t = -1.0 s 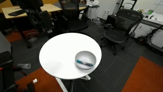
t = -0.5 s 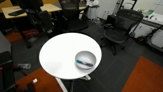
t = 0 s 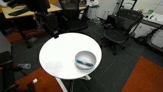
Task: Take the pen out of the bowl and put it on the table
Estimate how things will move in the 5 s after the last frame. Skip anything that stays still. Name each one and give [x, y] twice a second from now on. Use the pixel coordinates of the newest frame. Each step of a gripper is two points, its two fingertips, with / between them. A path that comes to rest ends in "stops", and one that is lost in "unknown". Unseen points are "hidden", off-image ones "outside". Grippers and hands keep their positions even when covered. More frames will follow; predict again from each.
teal marker pen: [85, 63] [85, 63] [85, 63] [85, 63] [85, 63] [85, 63] [85, 63] [85, 63] [86, 61] [87, 58] [85, 53]
gripper: [57, 37]/[49, 32] [68, 40]/[63, 33] [76, 45]/[74, 36] [80, 52]/[80, 42] [82, 58]/[84, 49] [86, 63]/[88, 54] [87, 67]/[89, 58] [87, 67]/[88, 61] [88, 65]/[88, 63] [89, 62]/[89, 60] [90, 55]/[89, 53]

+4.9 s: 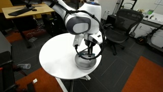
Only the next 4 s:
teal marker pen: [87, 54] [82, 48] [73, 47] [65, 49] [61, 54] [60, 58] [60, 60] stops
gripper: [90, 57]/[90, 55] [86, 50]/[86, 49] [78, 48]/[78, 46] [69, 49]/[68, 48] [66, 54]/[65, 52] [65, 58]/[64, 57] [65, 61]/[63, 58] [68, 59]/[63, 53] [68, 53]/[62, 47]

